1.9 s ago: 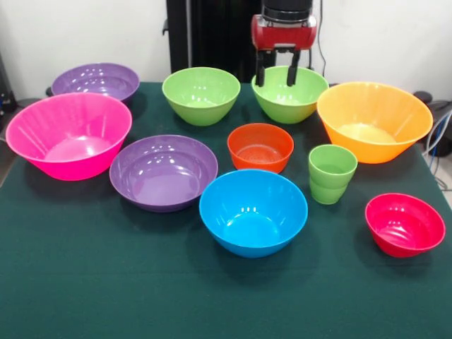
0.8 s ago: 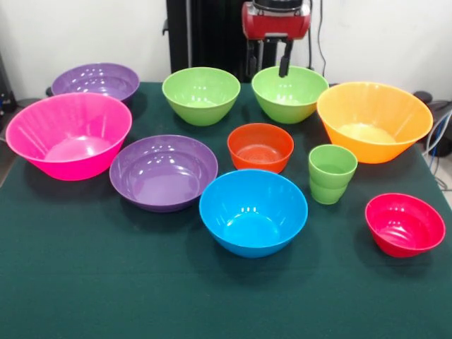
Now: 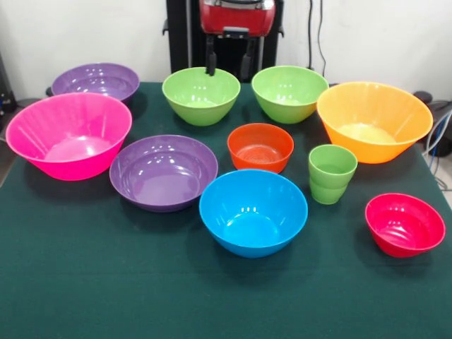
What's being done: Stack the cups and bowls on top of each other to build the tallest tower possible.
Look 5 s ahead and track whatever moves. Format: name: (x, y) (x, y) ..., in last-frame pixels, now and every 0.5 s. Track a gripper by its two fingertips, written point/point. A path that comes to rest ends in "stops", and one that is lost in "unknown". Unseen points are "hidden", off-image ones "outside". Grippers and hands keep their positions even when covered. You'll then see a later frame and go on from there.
robot gripper: (210, 75)/(244, 78) (186, 78)/(223, 81) (191, 83)/(227, 85) (177, 67)/(213, 69) (165, 42)/(200, 43) (160, 36)/(194, 37) (166, 38)/(199, 39) (169, 40)/(202, 40) (165, 40)/(198, 40) (165, 41)/(198, 42) (180, 61)/(214, 61)

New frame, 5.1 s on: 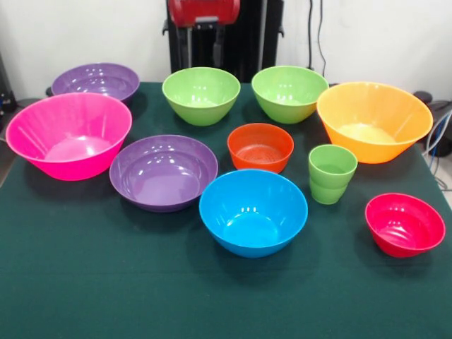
robot gripper: (183, 67)/(218, 66) (181, 99)/(215, 96) (167, 97)/(199, 95) (144, 71)/(175, 71) (138, 59)/(167, 60) (140, 59)/(168, 60) (142, 60)/(170, 61) (142, 61)/(169, 62) (134, 68)/(163, 68) (129, 77)/(158, 77) (123, 90)/(153, 89)

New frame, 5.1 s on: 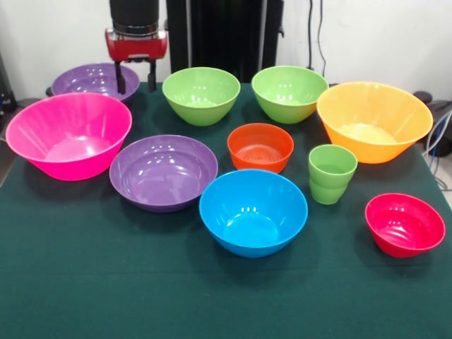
large pink bowl: (69, 136) (69, 136) (84, 125) (104, 114) (96, 121) (66, 140) (61, 141) stops
robot gripper: (121, 93)/(152, 91) (118, 110)/(149, 106) (128, 126)/(157, 120) (134, 132)/(160, 126) (125, 130)/(152, 124) (88, 110)/(120, 106) (68, 96)/(102, 95) (74, 96)/(108, 94) (84, 95)/(117, 93) (95, 93)/(126, 91) (99, 94)/(131, 90)

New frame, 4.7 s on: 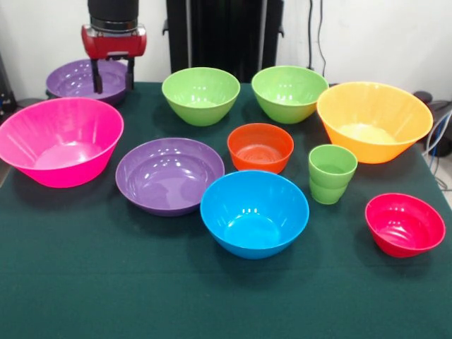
robot gripper: (98, 93)/(129, 90) (100, 94)/(131, 90) (103, 94)/(134, 90) (106, 95)/(136, 91) (114, 96)/(143, 92) (113, 95)/(143, 91) (101, 91)/(132, 88) (99, 92)/(130, 89) (117, 104)/(145, 99) (127, 115)/(156, 109) (120, 116)/(150, 110)

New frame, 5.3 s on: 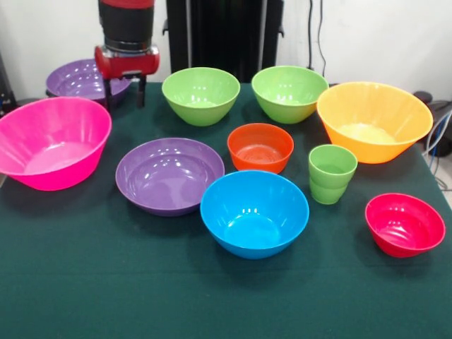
large pink bowl: (51, 143) (42, 141) (42, 141) (49, 142) stops
robot gripper: (110, 112)/(141, 107) (95, 105)/(126, 101) (95, 104)/(126, 101) (114, 99)/(144, 96) (135, 79)/(162, 76) (140, 60)/(168, 58) (118, 54)/(148, 55) (112, 54)/(144, 56) (115, 59)/(147, 60) (115, 64)/(147, 64) (113, 69)/(145, 69)

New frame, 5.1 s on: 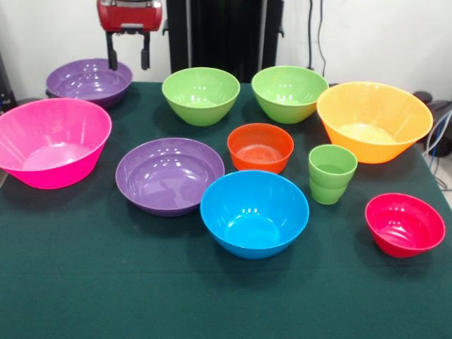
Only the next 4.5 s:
robot gripper: (113, 70)/(145, 69) (109, 72)/(142, 71) (105, 76)/(138, 75) (102, 85)/(135, 83) (109, 89)/(142, 86) (113, 90)/(145, 86) (114, 90)/(145, 86) (114, 90)/(145, 86) (114, 90)/(145, 86) (109, 90)/(142, 87)

